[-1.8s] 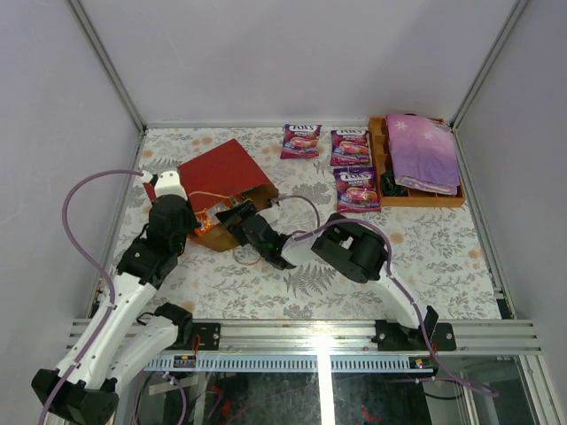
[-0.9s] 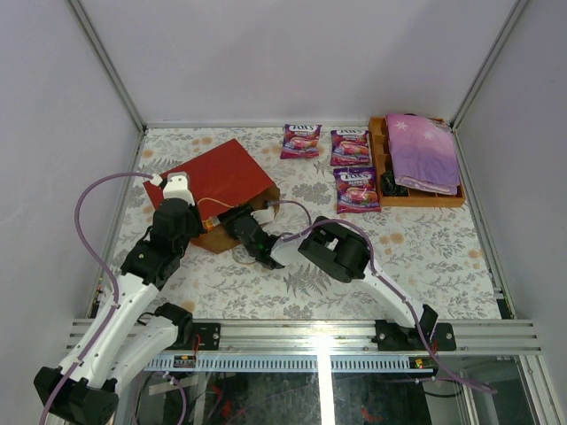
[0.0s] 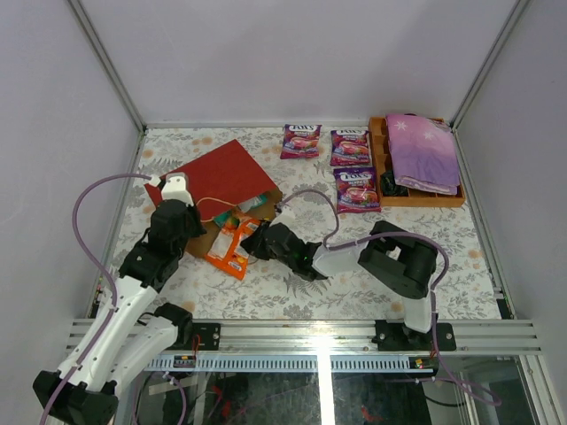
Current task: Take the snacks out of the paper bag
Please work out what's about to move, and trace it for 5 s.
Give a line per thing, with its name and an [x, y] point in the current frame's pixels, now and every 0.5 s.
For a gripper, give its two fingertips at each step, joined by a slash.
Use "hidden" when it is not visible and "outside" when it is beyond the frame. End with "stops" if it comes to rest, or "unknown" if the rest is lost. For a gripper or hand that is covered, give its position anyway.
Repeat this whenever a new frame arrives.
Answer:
orange Fox's candy pouch: [234, 245] [259, 253] [308, 228] [317, 226] [307, 239] stops
robot's right gripper: [241, 243]/[245, 244] [256, 256]/[259, 255] [330, 208]/[335, 208] [300, 231]/[324, 218] [321, 206]/[347, 206] [318, 212]/[335, 211] [314, 209]/[330, 206] [318, 208]/[327, 206] [325, 194]/[340, 192] [325, 209]/[332, 207] [326, 206]/[326, 206]

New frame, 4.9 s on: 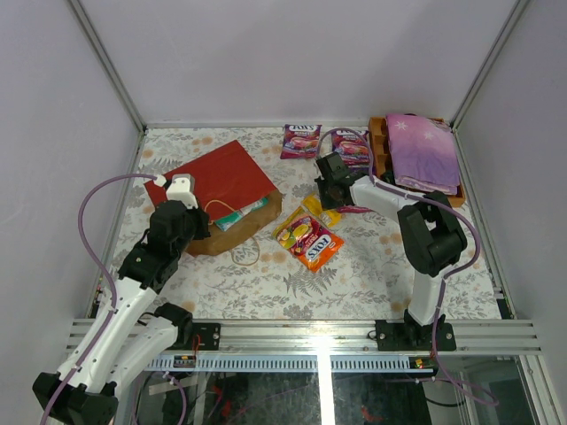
small yellow snack bar: [322, 211] [322, 211] [321, 211] [320, 211] [319, 211] [319, 211] [319, 211] [320, 211] [341, 229] [375, 239] [379, 244]
robot's right gripper: [327, 206]/[327, 206] [322, 207]/[328, 206] [320, 209]/[326, 208] [323, 210]/[323, 210] [325, 217]/[335, 216] [331, 229]/[338, 233] [332, 221]/[334, 227] [330, 221]/[330, 221] [351, 238]/[351, 238] [388, 240]/[388, 240] [387, 256]/[388, 257]

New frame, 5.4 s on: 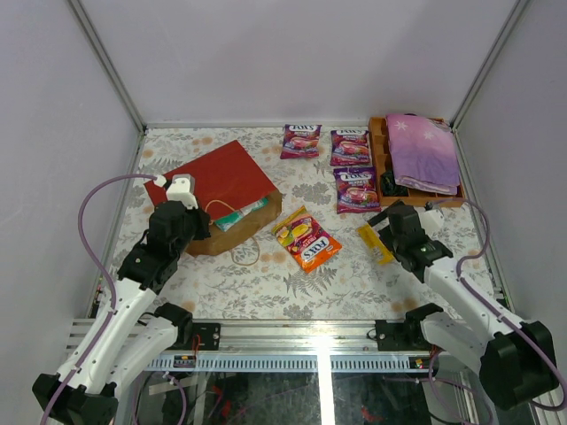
orange Fox's candy pouch: [307, 239] [307, 239] [307, 239] [307, 239] [307, 239] [307, 239] [305, 238] [308, 235] [323, 237] [338, 242] [338, 245]
robot's right gripper: [373, 219]/[390, 242] [334, 235]/[349, 250] [333, 243]/[338, 253] [350, 229]/[353, 236] [346, 252]/[354, 261] [330, 249]/[336, 256] [327, 250]/[327, 250] [331, 250]/[331, 250] [341, 237]/[341, 237] [355, 252]/[355, 252] [357, 245]/[357, 245]

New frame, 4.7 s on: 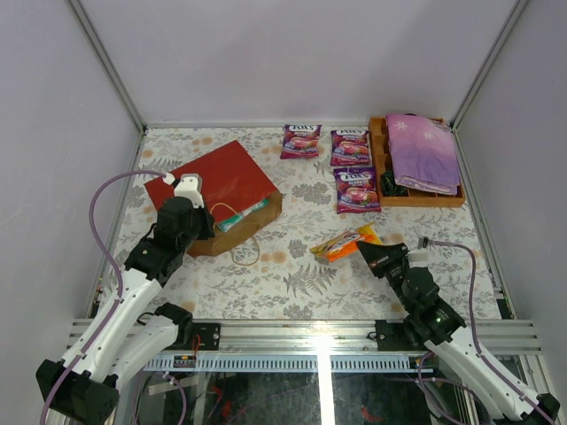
orange Fox's candy pouch: [342, 243] [335, 246] [325, 240] [313, 224] [308, 208] [311, 196] [307, 189] stops
robot's left gripper: [213, 217]/[213, 217] [214, 218]/[214, 218] [215, 218]/[215, 218] [215, 218]/[215, 218] [214, 217]/[214, 217] [214, 217]/[214, 217] [214, 217]/[214, 217] [201, 212]/[201, 212] [189, 181]/[189, 181] [179, 190]/[179, 190] [185, 202]/[185, 202]
robot's right gripper: [357, 244]/[357, 244] [355, 260]/[355, 260] [345, 256]/[345, 256] [332, 239]/[332, 239] [321, 222]/[321, 222] [322, 209]/[322, 209] [316, 200]/[317, 201] [307, 183]/[321, 204] [289, 203]/[312, 213] [251, 254]/[278, 246] [228, 246]/[248, 248]

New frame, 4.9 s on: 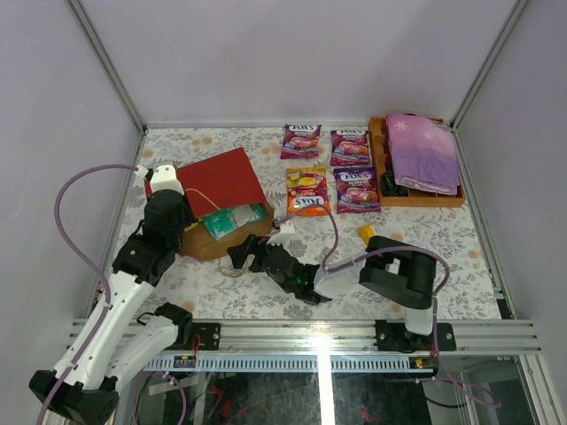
teal snack pouch: [232, 217] [232, 218] [233, 218] [237, 221] [247, 236] [270, 251] [302, 267] [307, 269] stops
robot's left gripper: [184, 201]/[184, 201] [189, 203]/[189, 203] [191, 204]/[191, 204] [194, 204]/[194, 204] [193, 204]/[193, 204] [194, 204]/[194, 204] [196, 205]/[196, 205] stops
robot's right gripper: [229, 248]/[251, 248] [224, 229]/[234, 241] [230, 225]/[235, 238] [234, 221]/[235, 221] [250, 238]/[250, 238] [270, 257]/[270, 257] [310, 269]/[319, 267] [299, 245]/[328, 243] [254, 249]/[272, 256] [219, 233]/[228, 242] [240, 246]/[253, 259]

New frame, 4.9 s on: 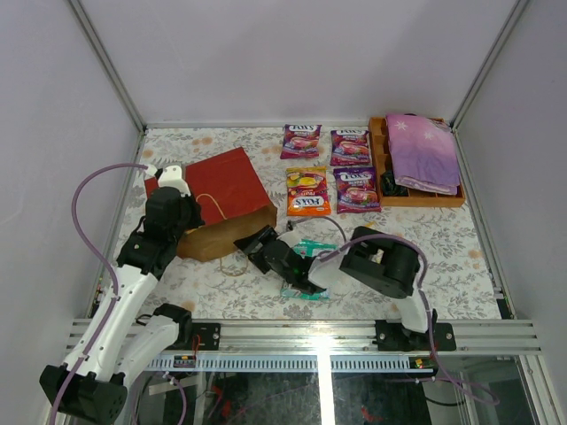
red paper bag: [215, 205] [215, 205] [215, 205] [215, 204] [213, 201] [211, 198] [220, 198] [232, 220] stops
green-yellow candy pouch: [202, 217] [202, 217] [202, 217] [202, 217] [201, 216] [199, 214] [217, 228] [250, 252] [297, 262] [322, 269] [338, 266]
robot's right gripper: [235, 242]/[247, 254] [236, 254]/[251, 262] [204, 244]/[213, 251] [207, 225]/[214, 237] [201, 214]/[210, 228] [200, 216]/[200, 216] [223, 234]/[223, 234] [261, 257]/[261, 257] [300, 257]/[300, 257] [318, 270]/[336, 266] [291, 239]/[319, 231]

